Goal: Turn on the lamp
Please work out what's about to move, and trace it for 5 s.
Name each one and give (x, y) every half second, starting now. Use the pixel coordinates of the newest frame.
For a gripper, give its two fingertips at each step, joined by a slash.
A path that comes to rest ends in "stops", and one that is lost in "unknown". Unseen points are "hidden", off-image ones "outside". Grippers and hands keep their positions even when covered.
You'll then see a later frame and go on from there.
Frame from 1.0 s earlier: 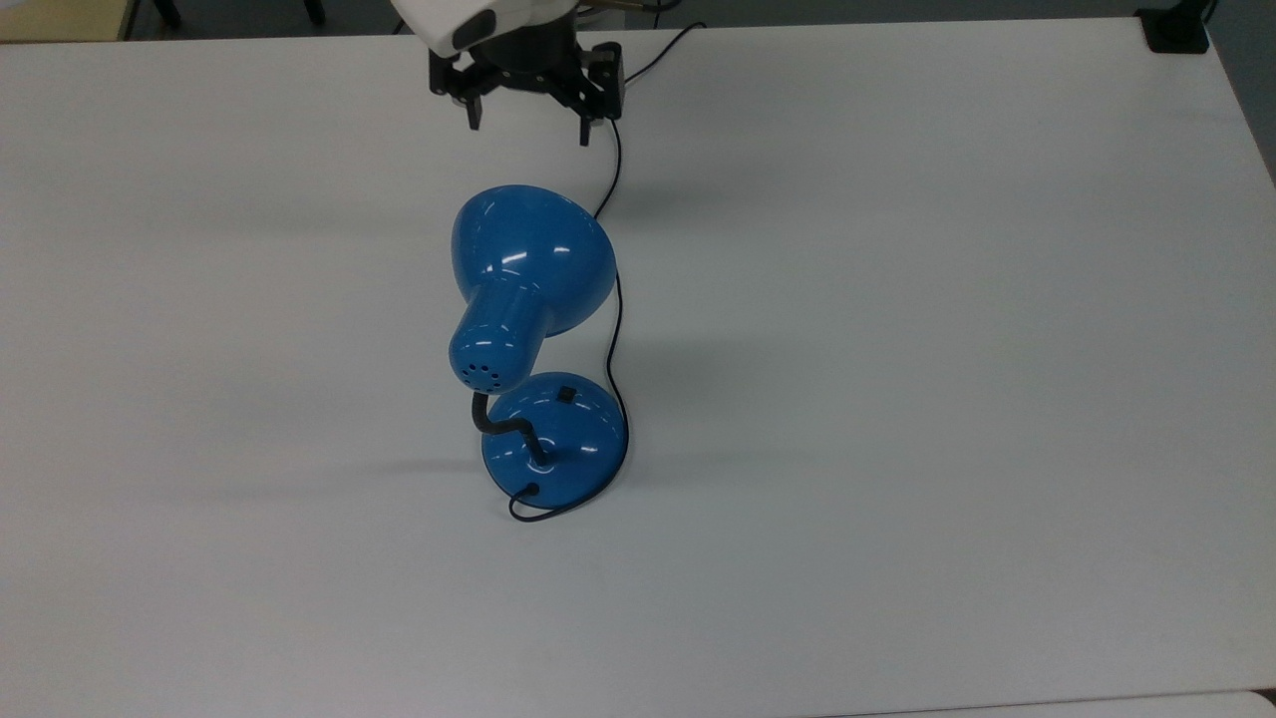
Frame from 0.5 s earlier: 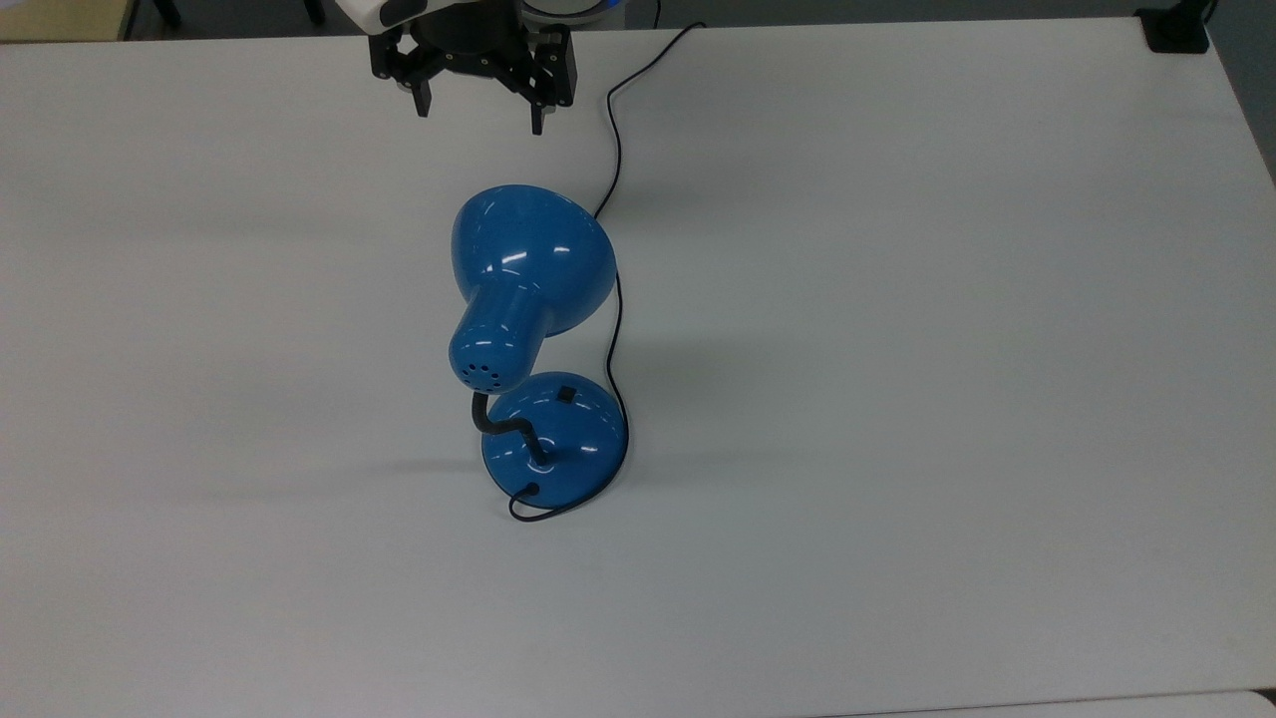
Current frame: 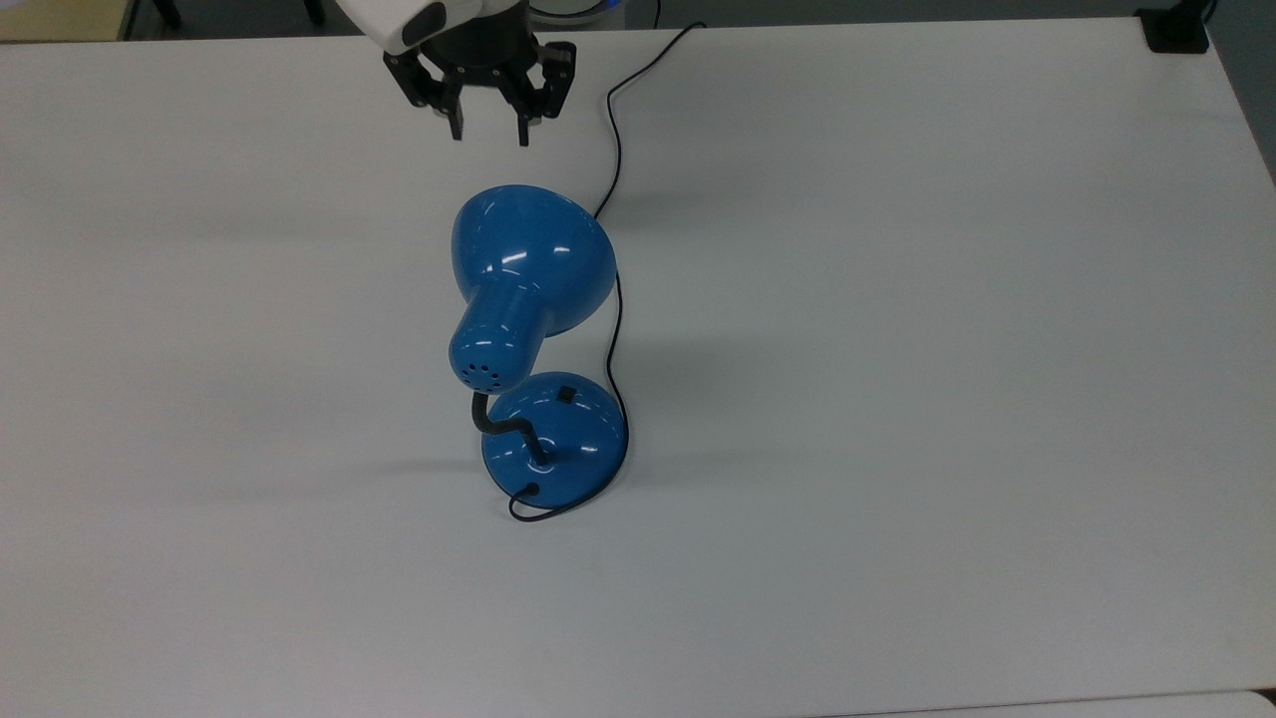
gripper: (467, 136)/(525, 141) (565, 236)/(566, 236) (599, 310)/(600, 311) (605, 364)/(606, 364) (581, 384)/(582, 385) (564, 397)/(565, 397) stops

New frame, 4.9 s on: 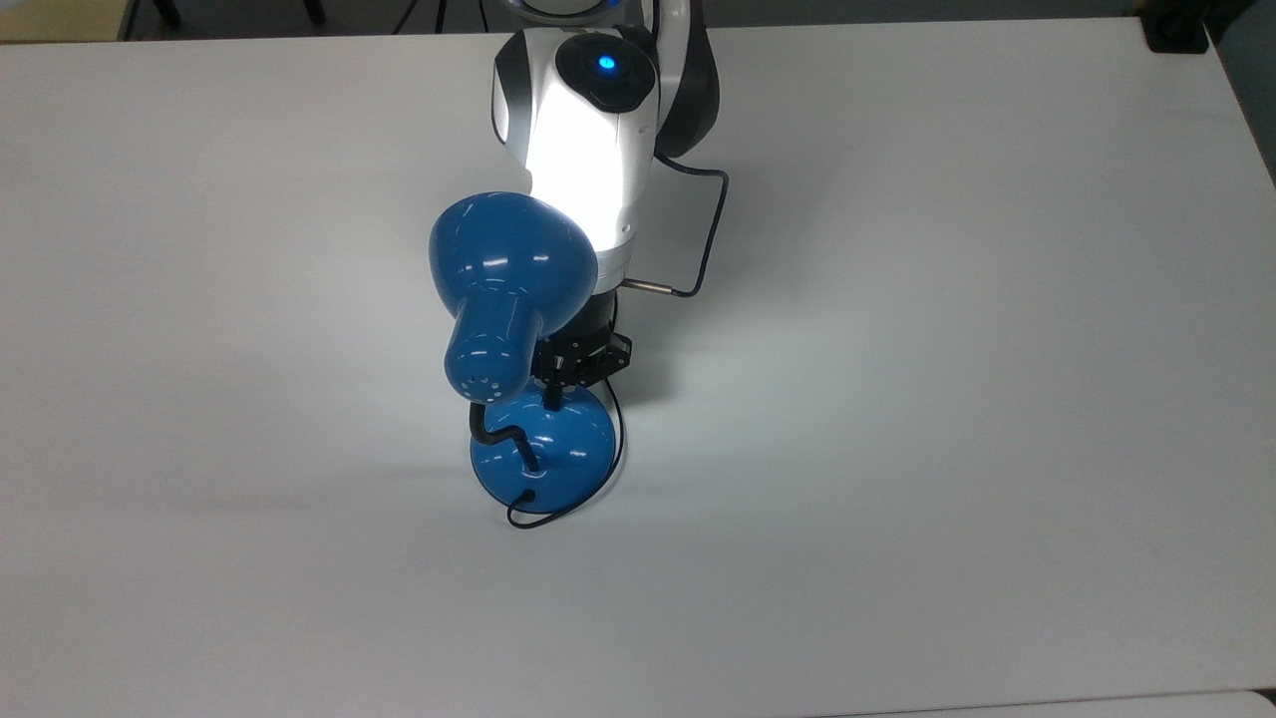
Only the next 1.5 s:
gripper: (558, 404)/(558, 404) (543, 381)/(544, 381) (529, 197)/(530, 197) (441, 66)/(498, 68)

